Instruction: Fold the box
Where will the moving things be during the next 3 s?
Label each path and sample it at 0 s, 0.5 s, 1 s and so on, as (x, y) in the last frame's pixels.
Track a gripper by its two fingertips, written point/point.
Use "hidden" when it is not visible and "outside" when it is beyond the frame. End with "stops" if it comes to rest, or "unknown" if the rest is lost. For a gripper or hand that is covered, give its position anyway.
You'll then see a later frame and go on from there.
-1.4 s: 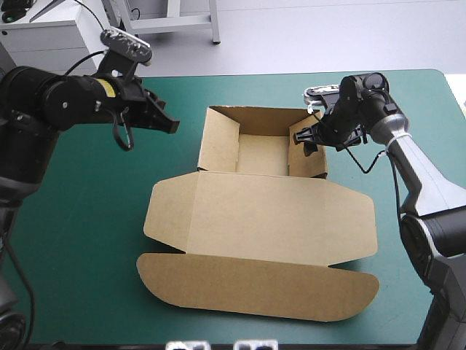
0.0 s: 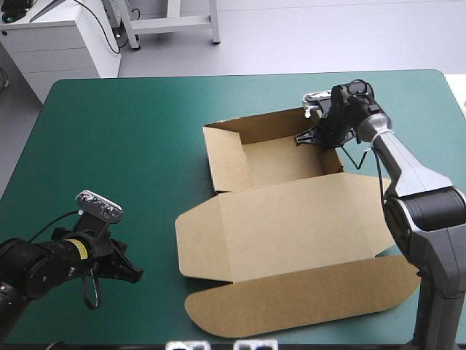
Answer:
brown cardboard box: (290, 222) (325, 210) (360, 198) (394, 187) stops
left gripper: (140, 276)/(125, 249) (141, 273)/(126, 244) (142, 269)/(127, 239) (143, 265)/(128, 235) (143, 269)/(129, 237) (143, 272)/(129, 238) (143, 274)/(130, 240)
right gripper: (322, 151)/(330, 147) (361, 146)/(375, 145) (399, 140)/(420, 142) (438, 135)/(465, 140) (407, 173)/(429, 165) (376, 211)/(392, 190) (351, 241)/(363, 209)

